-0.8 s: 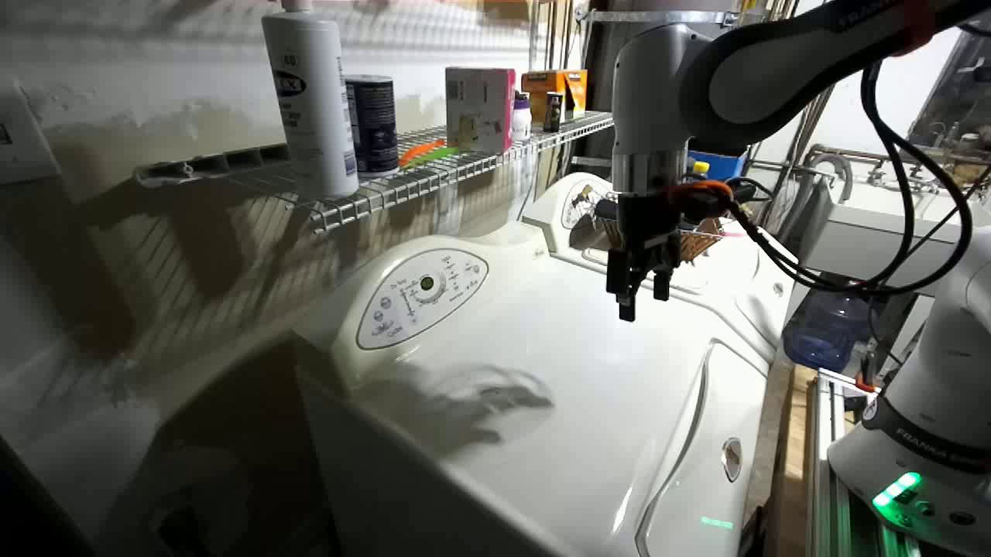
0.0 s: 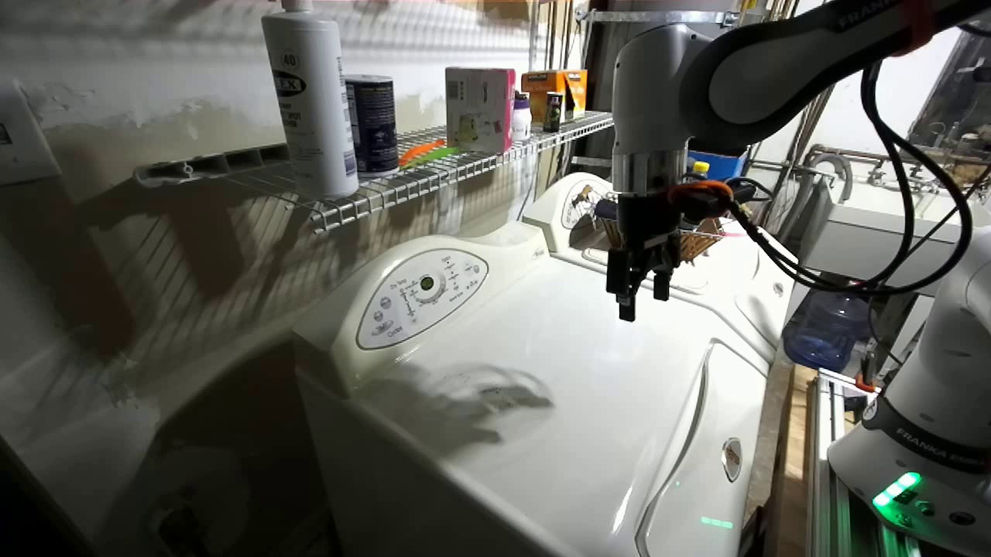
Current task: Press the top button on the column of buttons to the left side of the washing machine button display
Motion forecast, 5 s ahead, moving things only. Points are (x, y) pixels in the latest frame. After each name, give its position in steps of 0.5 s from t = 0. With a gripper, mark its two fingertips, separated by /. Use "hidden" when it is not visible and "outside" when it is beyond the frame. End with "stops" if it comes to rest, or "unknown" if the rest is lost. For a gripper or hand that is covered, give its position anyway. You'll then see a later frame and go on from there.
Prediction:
gripper: (659, 298)/(628, 317) (659, 298)/(627, 317) (610, 273)/(578, 284) (541, 265)/(518, 269) (496, 271)/(491, 271) (476, 271)/(475, 271) (462, 268)/(462, 268) (460, 271)/(460, 271) stops

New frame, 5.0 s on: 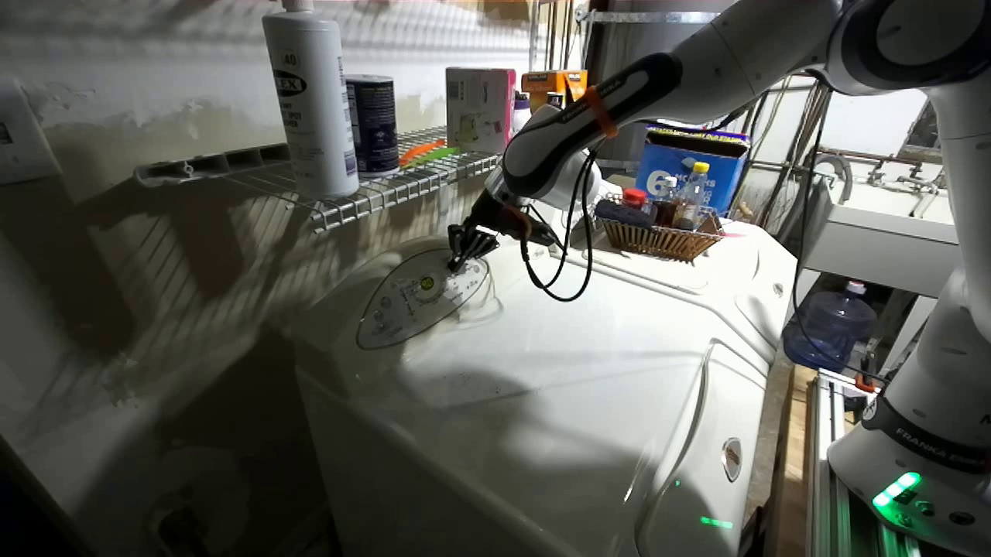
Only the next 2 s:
gripper: (453, 269)/(453, 269) (452, 270)/(452, 270) (453, 270)/(452, 270) (495, 284)/(486, 285) (569, 264)/(534, 272)

